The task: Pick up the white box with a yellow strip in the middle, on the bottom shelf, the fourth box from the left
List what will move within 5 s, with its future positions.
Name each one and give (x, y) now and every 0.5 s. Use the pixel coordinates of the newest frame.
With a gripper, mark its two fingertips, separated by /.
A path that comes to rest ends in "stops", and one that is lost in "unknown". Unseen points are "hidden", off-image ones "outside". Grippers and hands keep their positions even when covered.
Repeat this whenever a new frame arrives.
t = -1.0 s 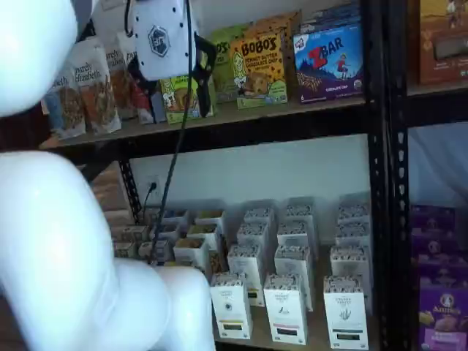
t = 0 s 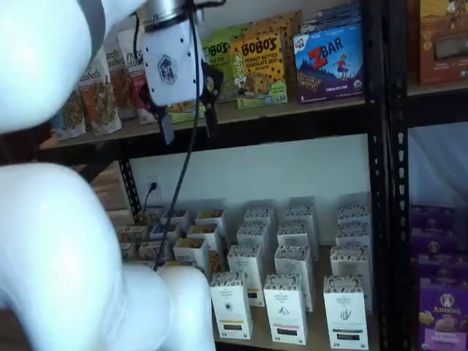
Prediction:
gripper: (170, 135)/(211, 129) (180, 164)/(217, 159) (187, 192)/(222, 189) (189, 222)/(222, 221) (188, 251)/(219, 251) (190, 267)/(220, 268) (191, 280)/(220, 281) (196, 287)/(223, 288) (201, 289)/(228, 289) (206, 290)/(231, 290) (207, 290)/(231, 290)

